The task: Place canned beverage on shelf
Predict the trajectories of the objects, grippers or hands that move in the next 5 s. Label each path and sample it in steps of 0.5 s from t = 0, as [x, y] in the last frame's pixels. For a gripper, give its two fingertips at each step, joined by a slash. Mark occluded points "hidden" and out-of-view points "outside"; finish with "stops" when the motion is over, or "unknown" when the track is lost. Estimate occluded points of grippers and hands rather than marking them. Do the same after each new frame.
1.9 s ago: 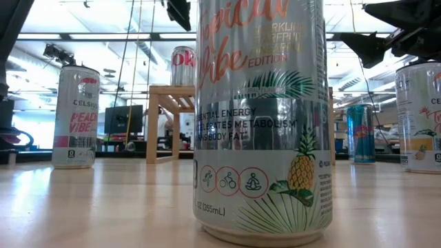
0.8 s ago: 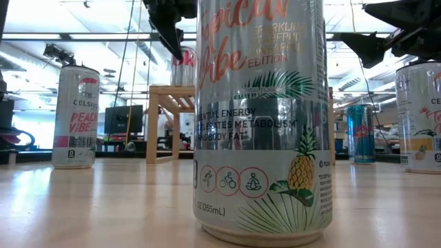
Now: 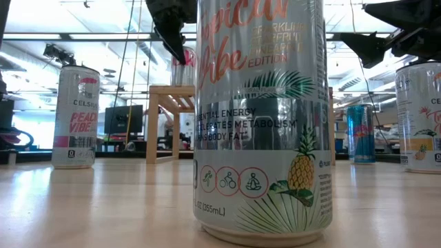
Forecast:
robot's left gripper: [183, 63]/[181, 57] [182, 67]/[181, 62] [182, 75]/[182, 71] [174, 62]/[174, 59] [170, 42]/[170, 36] [158, 29]/[157, 21] [163, 27]/[163, 19] [165, 26]/[165, 18] stops
robot's right gripper: [361, 7]/[337, 35] [361, 8]/[337, 35] [361, 8]/[337, 35] [361, 8]/[337, 35] [370, 1]/[340, 30] outside/[340, 23] outside/[341, 20] outside/[348, 4] outside/[348, 4] outside/[349, 5] outside

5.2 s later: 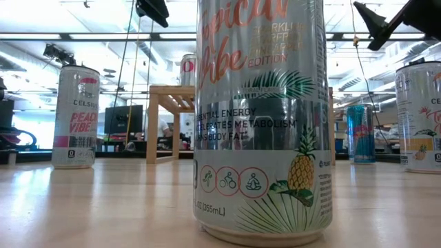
blue Red Bull can: [361, 134] [361, 134] [361, 134] [361, 134] [361, 134] [361, 134] [361, 134] [357, 122] [344, 87] [336, 60] hidden
robot's right gripper: outside/[351, 1] outside/[346, 1] [343, 30]/[349, 49] [343, 64]/[356, 74] [344, 86]/[365, 93] [343, 108]/[368, 109] [349, 117]/[368, 116] [344, 106]/[358, 106] [337, 69]/[351, 70] [316, 28]/[329, 31] [279, 19]/[290, 23]

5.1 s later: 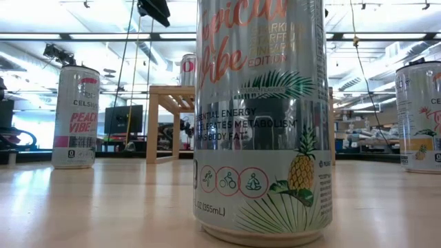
robot's right gripper: [274, 25]/[286, 28] [254, 35]/[264, 41] [235, 45]/[244, 51] [226, 53]/[234, 58] [226, 53]/[235, 60] [227, 55]/[237, 61] [223, 56]/[232, 62] [220, 53]/[229, 59] stops

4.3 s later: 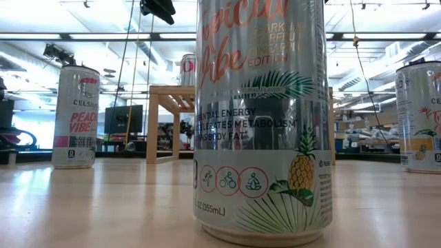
robot's right gripper: [218, 53]/[227, 59] [219, 54]/[227, 60] [218, 51]/[227, 57] [226, 30]/[235, 37] [254, 14]/[261, 26] [299, 12]/[303, 31] [346, 18]/[352, 34] [378, 23]/[389, 38] [410, 48]/[425, 57] [411, 65]/[427, 70] [418, 86]/[434, 89]

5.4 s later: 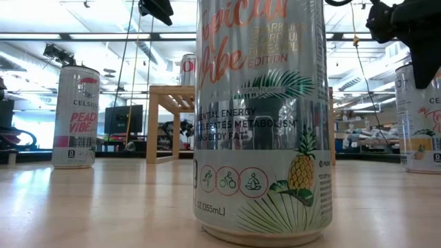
white and yellow Celsius can: [421, 117] [378, 72] [314, 25] hidden hidden hidden hidden hidden hidden hidden hidden
robot's right gripper: [422, 85]/[435, 88] [374, 37]/[387, 48] outside/[332, 14] [293, 9]/[306, 20] [277, 28]/[289, 37] [269, 36]/[280, 43] [263, 50]/[275, 56] [263, 49]/[274, 56] stops

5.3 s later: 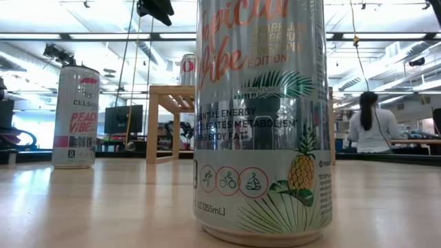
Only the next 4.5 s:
robot's right gripper: [265, 38]/[276, 48] [254, 26]/[264, 37] [255, 35]/[266, 43] [251, 38]/[263, 46] [253, 38]/[264, 47] [253, 38]/[266, 47] [270, 26]/[282, 36] [273, 38]/[276, 40] [271, 38]/[271, 38] [273, 43]/[273, 43]

